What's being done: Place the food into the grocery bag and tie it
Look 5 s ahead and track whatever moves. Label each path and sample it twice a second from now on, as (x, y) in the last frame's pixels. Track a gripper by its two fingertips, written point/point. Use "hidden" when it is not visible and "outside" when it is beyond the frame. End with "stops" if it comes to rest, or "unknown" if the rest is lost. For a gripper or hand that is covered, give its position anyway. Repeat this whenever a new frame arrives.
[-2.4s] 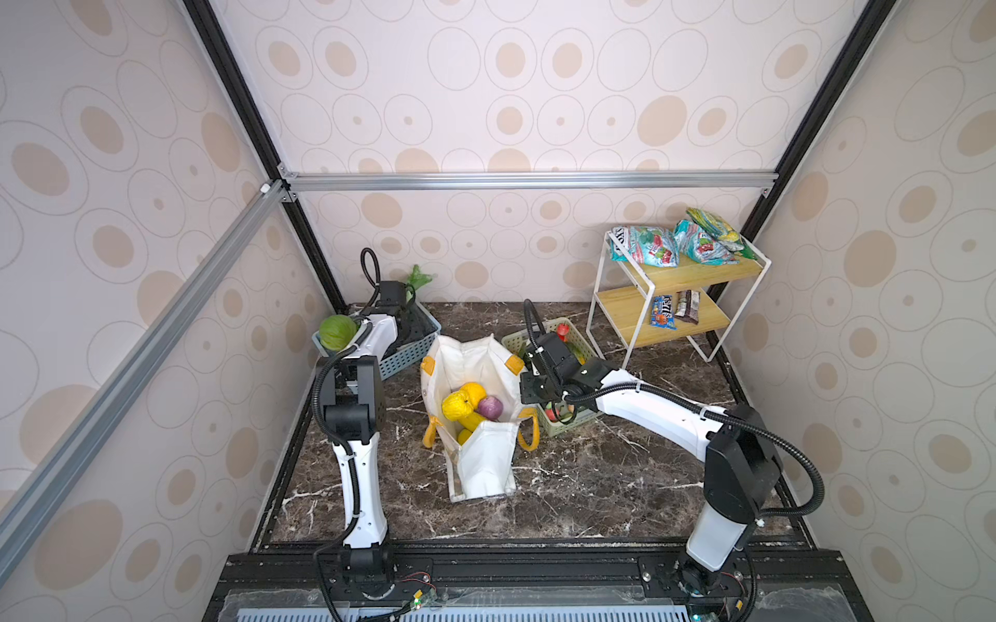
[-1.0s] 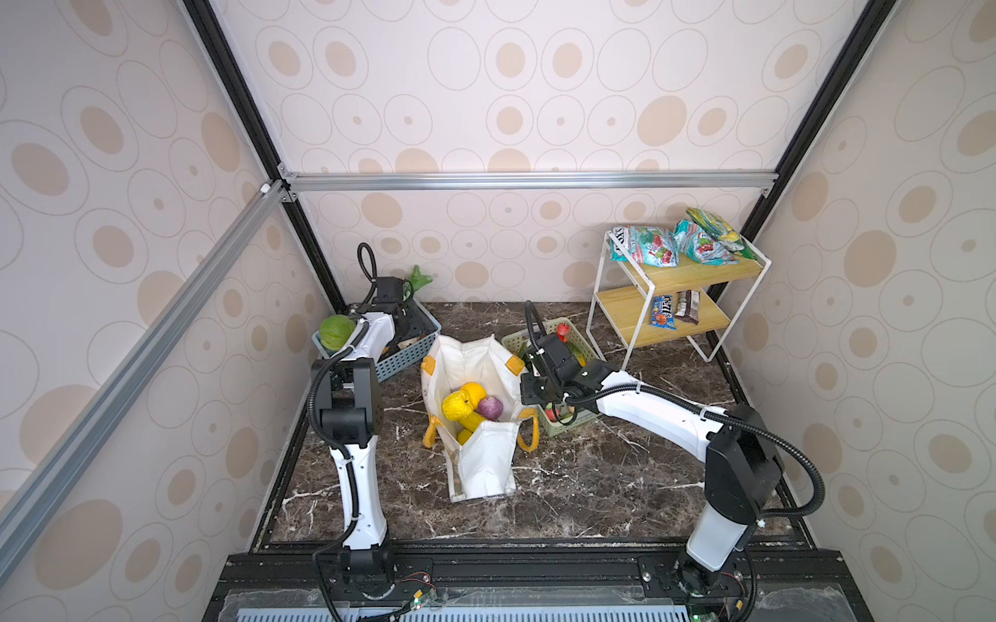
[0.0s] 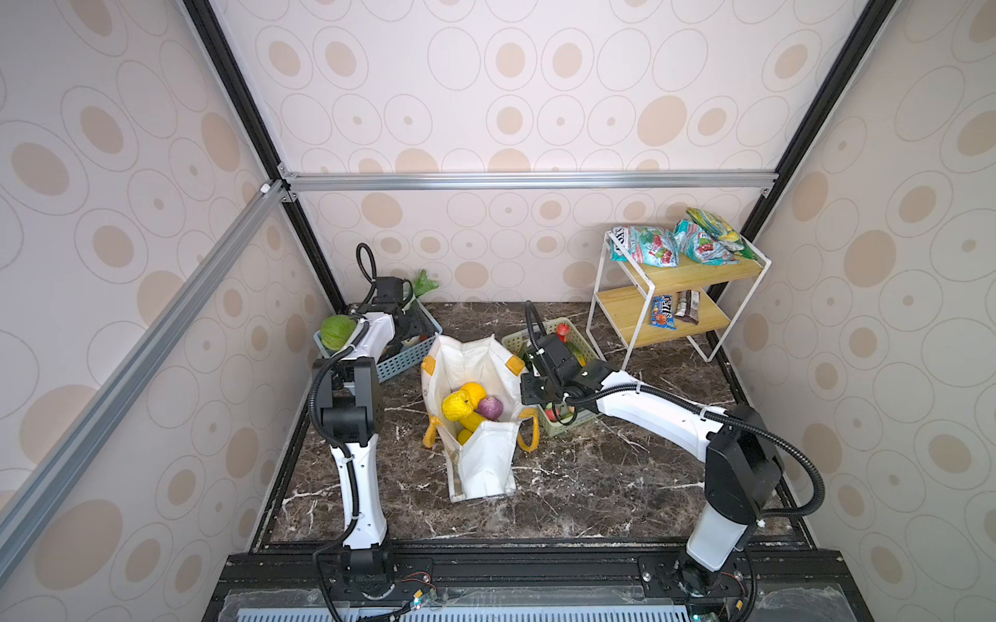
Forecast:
pale yellow onion: hidden (411, 291) (434, 298) (466, 314) (487, 347) (496, 372) (496, 387) hidden hidden hidden (498, 411)
left gripper: (398, 336)/(419, 330) (408, 283)/(417, 299) (430, 289)/(438, 306) (464, 305)/(470, 321) (487, 341)/(489, 358) (500, 367)/(498, 384) (502, 385)/(497, 402) (501, 397)/(493, 413) (500, 396)/(491, 412) (501, 380)/(498, 398) (499, 361)/(499, 381)

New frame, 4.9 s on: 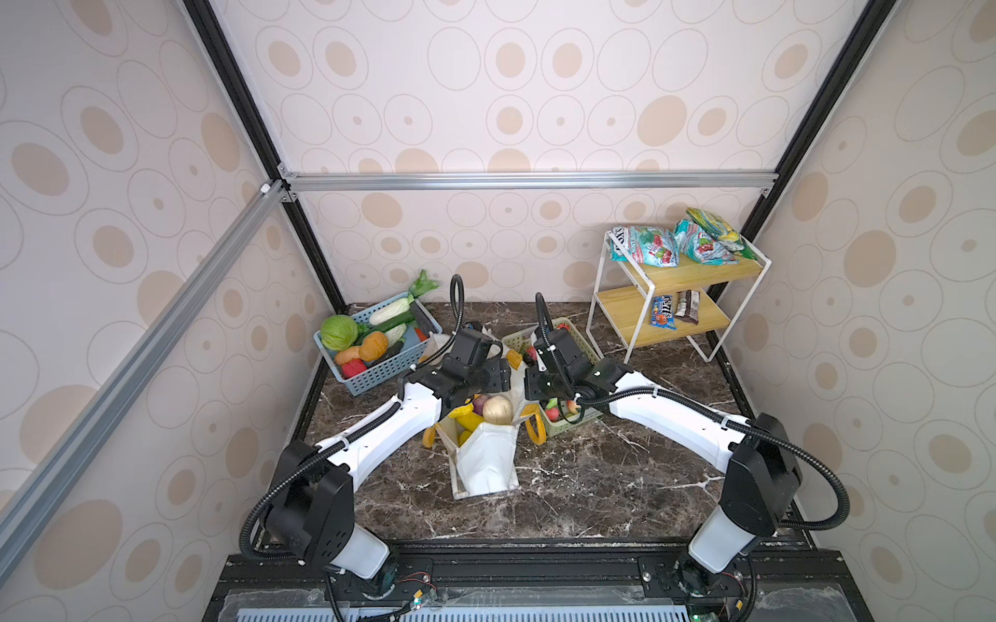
dark purple eggplant: (423, 317) hidden hidden (426, 319) (426, 319) (428, 321) (428, 322) (428, 322) (426, 316) (424, 301) (426, 283)
left gripper: (503, 367)/(503, 387) (482, 335)/(483, 356) (433, 312)/(438, 331) (414, 311)/(424, 321) (417, 322)/(431, 319) (420, 328)/(434, 324) (421, 330)/(434, 325) (423, 329)/(434, 325) (421, 323)/(432, 319) (419, 310)/(430, 306) (423, 297)/(433, 292)

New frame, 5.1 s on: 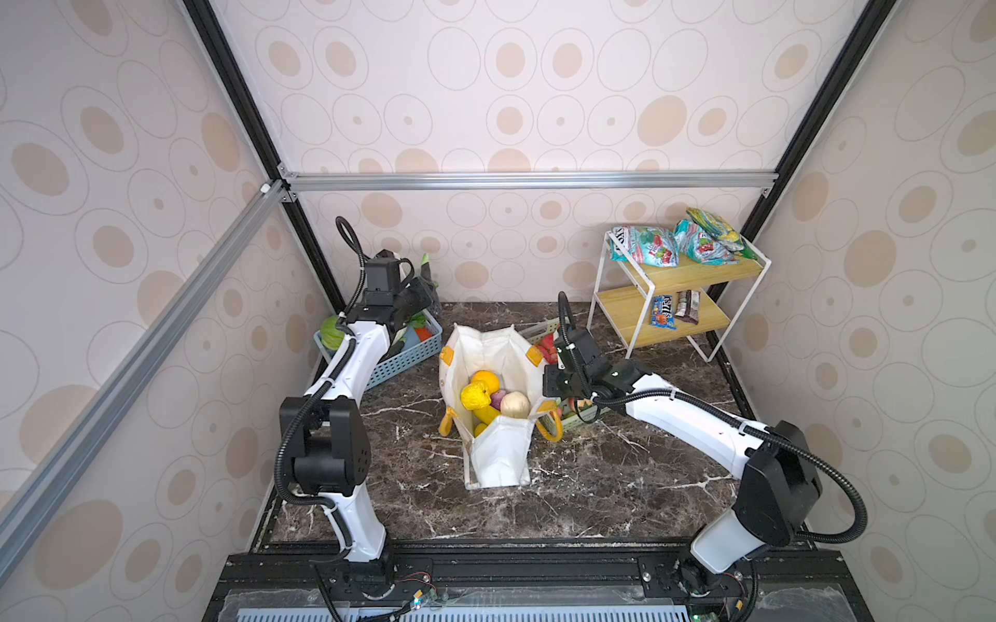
pale yellow onion: (514, 406) (514, 406) (518, 406) (544, 417) (557, 423) (556, 423) (556, 423) (554, 423) (551, 422) (539, 414) (522, 402)
dark purple eggplant: (426, 280) (434, 291) (431, 311) (449, 334) (459, 347) (459, 348) (459, 348) (459, 341) (459, 324) (467, 306) (480, 287)
white grocery bag with yellow handles: (493, 404) (492, 404) (498, 403) (529, 411) (546, 415) (544, 415) (543, 415) (541, 414) (537, 413) (525, 405) (508, 393)
green basket of fruit: (565, 375) (565, 375) (568, 373) (584, 372) (593, 372) (593, 372) (593, 372) (593, 372) (592, 372) (587, 371) (580, 370)
left gripper: (425, 294)/(434, 289) (444, 297)/(451, 288) (430, 319)/(439, 313) (446, 340)/(456, 335) (455, 352)/(466, 347) (456, 355)/(467, 350) (457, 357)/(468, 352) (456, 351)/(467, 346) (456, 333)/(467, 329) (464, 320)/(474, 315) (477, 309)/(486, 303)
right gripper: (542, 381)/(546, 383) (538, 379)/(543, 381) (546, 379)/(551, 381) (570, 379)/(574, 381) (581, 379)/(586, 381) (578, 379)/(583, 381) (576, 379)/(580, 381) (573, 378)/(578, 380) (567, 376)/(572, 377) (556, 371)/(560, 373) (540, 364)/(545, 367)

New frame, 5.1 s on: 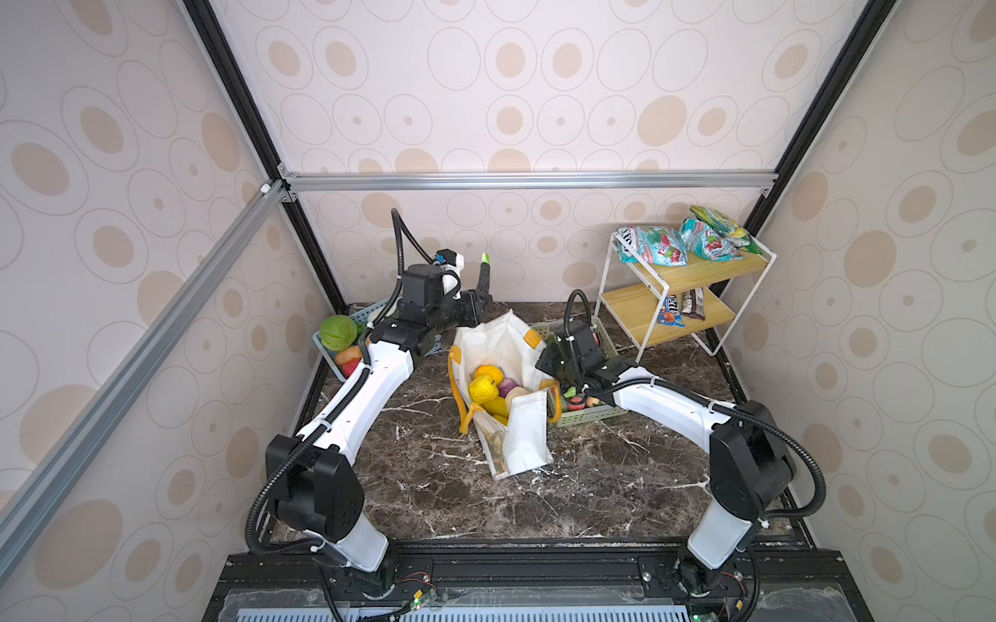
dark purple eggplant: (482, 283) hidden hidden hidden hidden (493, 386) stops
left gripper: (479, 306)/(489, 300) (484, 336)/(494, 330) (489, 366)/(499, 360) (493, 391)/(503, 385) (492, 392)/(503, 387) (501, 365)/(506, 354) (453, 340)/(458, 323) (418, 364)/(421, 346) (430, 400)/(430, 383) (440, 396)/(439, 383) (428, 380)/(427, 374)
right gripper: (537, 362)/(542, 365) (536, 362)/(540, 365) (535, 362)/(539, 365) (533, 362)/(538, 365) (529, 362)/(534, 365) (527, 362)/(532, 365) (525, 362)/(530, 365) (524, 363)/(528, 366) (521, 365)/(525, 368) (517, 366)/(522, 369) (513, 367)/(518, 370)

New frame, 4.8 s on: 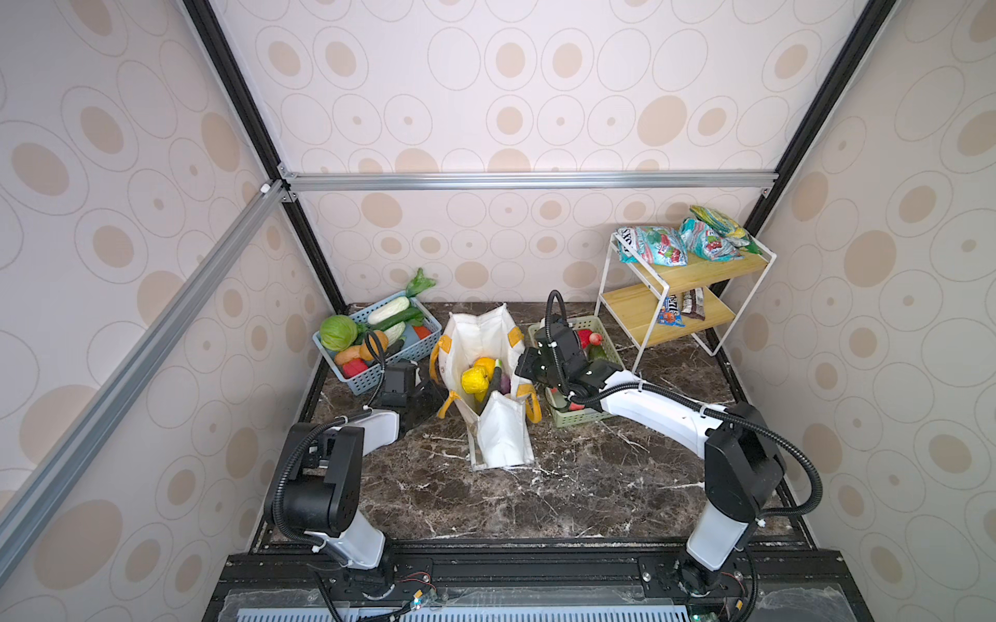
left gripper: (436, 386)/(434, 379) (417, 371)/(415, 365) (409, 362)/(408, 355) (409, 355)/(408, 349) (405, 350)/(404, 343) (396, 345)/(394, 339) stops
right gripper: (515, 367)/(520, 370) (510, 367)/(514, 370) (514, 364)/(520, 371) (525, 359)/(532, 371) (534, 359)/(542, 375) (538, 366)/(546, 383) (542, 373)/(550, 390) (553, 371)/(562, 386) (551, 371)/(562, 384) stops

